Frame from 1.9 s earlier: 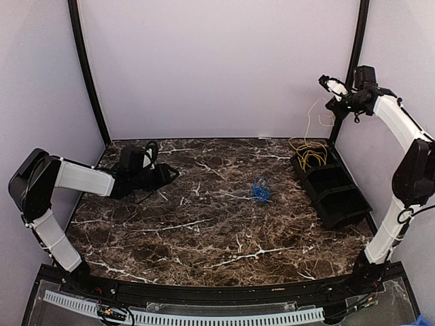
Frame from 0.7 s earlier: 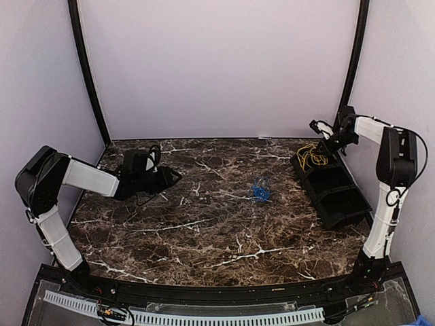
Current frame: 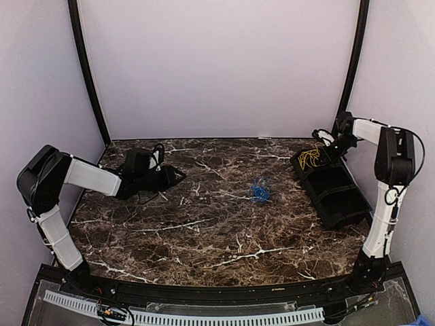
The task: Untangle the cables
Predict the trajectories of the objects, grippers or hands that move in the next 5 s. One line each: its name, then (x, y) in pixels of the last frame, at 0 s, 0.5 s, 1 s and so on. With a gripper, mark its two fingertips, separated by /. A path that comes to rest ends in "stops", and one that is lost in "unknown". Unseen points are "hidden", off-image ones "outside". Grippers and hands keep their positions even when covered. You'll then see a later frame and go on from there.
thin gray cable: (261, 186) (261, 186) (261, 186) (261, 186) (261, 186) (259, 177) (256, 168) (254, 156) (250, 140) (248, 125) (253, 121)
thin gray cable: (260, 190) (260, 190) (260, 190) (260, 190) (260, 190) (260, 190) (259, 191) (257, 192) (252, 194) (246, 199) (238, 220)
blue cable: (260, 192) (260, 192) (260, 192) (260, 192) (260, 192) (259, 192) (259, 193) (256, 194) (251, 195) (245, 200) (238, 221)
blue cable: (260, 193) (260, 193) (260, 193) (260, 193) (260, 193) (260, 193) (259, 193) (257, 194) (251, 196) (245, 201) (239, 222)
robot's left gripper: (179, 180)/(186, 176) (196, 173)/(203, 171) (217, 185)/(224, 184) (231, 195)/(238, 193) (232, 194)/(239, 193) (232, 195)/(238, 193) (236, 183)/(244, 184) (240, 158)/(250, 162) (241, 157)/(244, 158) (248, 163)/(252, 165) (231, 174)/(240, 177)
robot's right gripper: (319, 162)/(322, 161) (326, 151)/(332, 148) (275, 176)/(279, 172) (273, 183)/(276, 179) (277, 178)/(280, 173) (276, 181)/(276, 180) (267, 153)/(267, 153) (246, 138)/(246, 138) (246, 108)/(246, 107) (253, 91)/(253, 91) (260, 84)/(260, 84)

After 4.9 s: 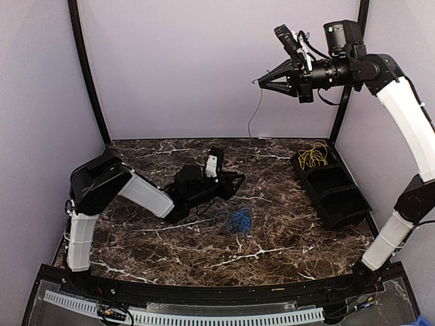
thin gray cable: (253, 121) (251, 124) (249, 126) (237, 152) (229, 167) (212, 119) (195, 101) (207, 128) (222, 150) (230, 154) (248, 153)
robot's left gripper: (237, 174)/(244, 176) (231, 167)/(240, 176) (248, 161)/(250, 164) (237, 157)/(238, 157) (226, 151)/(226, 151) (210, 125)/(210, 125) (171, 59)/(171, 59) (197, 122)/(197, 122) (222, 148)/(223, 148) (232, 154)/(232, 155) (225, 156)/(236, 164)
robot's right gripper: (260, 84)/(260, 83) (257, 91)/(257, 90) (257, 96)/(257, 96) (257, 170)/(262, 162) (233, 191)/(237, 183) (227, 200)/(229, 198) (232, 206)/(234, 203) (241, 169)/(243, 160) (240, 141)/(242, 130) (237, 147)/(237, 144) (257, 135)/(257, 135)

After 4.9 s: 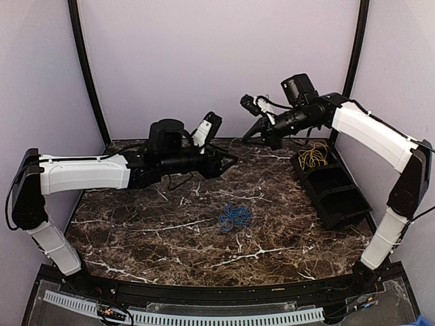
thin gray cable: (235, 153) (287, 151) (327, 167) (334, 176) (329, 179) (323, 182) stops
robot's left gripper: (227, 154)/(237, 160) (220, 156)/(232, 164) (219, 158)/(232, 164) (212, 184)/(222, 188) (208, 183)/(217, 186) (202, 184)/(214, 187) (206, 199)/(217, 201) (200, 197)/(210, 199) (199, 197)/(210, 200) (201, 189)/(212, 192) (192, 187)/(202, 189)
robot's right gripper: (244, 141)/(244, 141) (293, 132)/(293, 132) (335, 145)/(335, 145) (338, 162)/(339, 162) (330, 180)/(331, 179) (327, 153)/(334, 145) (267, 179)/(270, 171) (246, 197)/(248, 189) (238, 186)/(238, 186) (238, 183)/(240, 172) (238, 197)/(239, 187)

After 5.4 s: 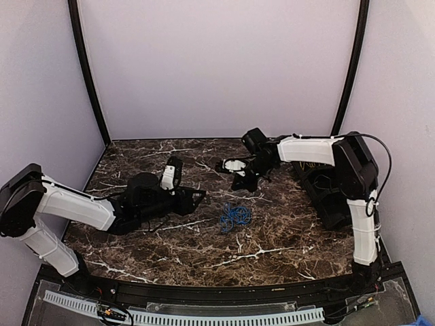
thin gray cable: (235, 214) (228, 190) (226, 158) (261, 143) (298, 155) (319, 175) (322, 182) (325, 181) (327, 179) stops
blue cable: (235, 216) (228, 208) (231, 208) (229, 213) stops
blue cable: (236, 216) (228, 208) (232, 208) (230, 213) stops
robot's left gripper: (194, 190)/(205, 193) (213, 184)/(225, 191) (235, 198)/(240, 202) (232, 205)/(238, 209) (227, 190)/(235, 193) (215, 184)/(226, 188) (213, 188)/(223, 193) (213, 189)/(223, 194) (211, 191)/(221, 195) (209, 190)/(220, 194) (202, 191)/(218, 195)
robot's right gripper: (233, 188)/(233, 188) (226, 171)/(226, 171) (228, 136)/(228, 135) (247, 85)/(247, 84) (295, 126)/(296, 126) (334, 150)/(335, 149) (331, 168)/(332, 168) (337, 156)/(338, 156) (338, 160)/(339, 159) (334, 182)/(334, 181) (340, 171)/(346, 163)

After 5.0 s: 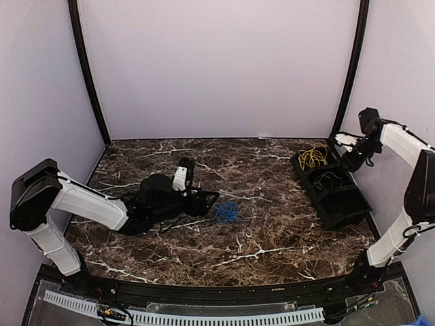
blue cable: (226, 213) (225, 213) (225, 213) (225, 212) (218, 205) (206, 191) (207, 180) (184, 138) (170, 133) (180, 152) (195, 149)
blue cable: (227, 213) (227, 213) (227, 213) (227, 212) (219, 207) (208, 196) (210, 190) (189, 172) (171, 178) (184, 197) (201, 197)
robot's left gripper: (201, 190)/(218, 195) (204, 184)/(216, 188) (195, 205)/(206, 207) (204, 212)/(207, 212) (205, 181)/(205, 181) (203, 172)/(204, 172) (202, 144)/(202, 144) (171, 50)/(172, 50) (153, 24)/(154, 24) (165, 39)/(166, 39) (189, 56)/(190, 56)
robot's right gripper: (342, 168)/(348, 160) (329, 132)/(342, 119) (261, 190)/(264, 180) (252, 195)/(255, 184) (218, 191)/(221, 180) (205, 186)/(206, 178) (200, 179)/(200, 177) (203, 189)/(204, 188) (210, 193)/(211, 192) (213, 161)/(215, 148) (185, 176)/(186, 170)

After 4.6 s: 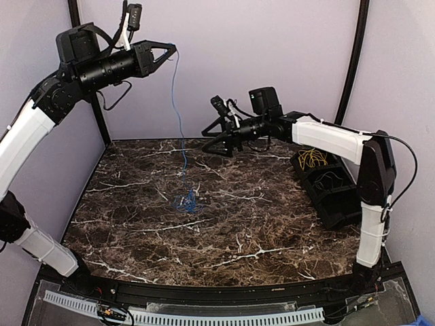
blue cable: (183, 158) (200, 146) (188, 126) (144, 117) (121, 126) (154, 146) (184, 152) (171, 155) (171, 155) (206, 140) (261, 145)
blue cable: (188, 203) (205, 194) (217, 202) (215, 198) (219, 190) stops
robot's left gripper: (175, 48)/(175, 48) (189, 55)/(189, 55) (160, 6)/(161, 6) outside outside (141, 73)/(142, 73) (153, 78)/(154, 78) (153, 79)/(154, 79) (153, 80)/(154, 80) (140, 98)/(154, 98) (134, 109)/(150, 106)
robot's right gripper: (204, 150)/(204, 136) (185, 179)/(186, 174) (199, 192)/(199, 191) (210, 190)/(211, 190) (227, 179)/(231, 178) (228, 138)/(231, 132) (194, 145)/(196, 135) (181, 158)/(181, 152) (178, 145)/(178, 144) (204, 119)/(204, 119) (272, 110)/(272, 110)

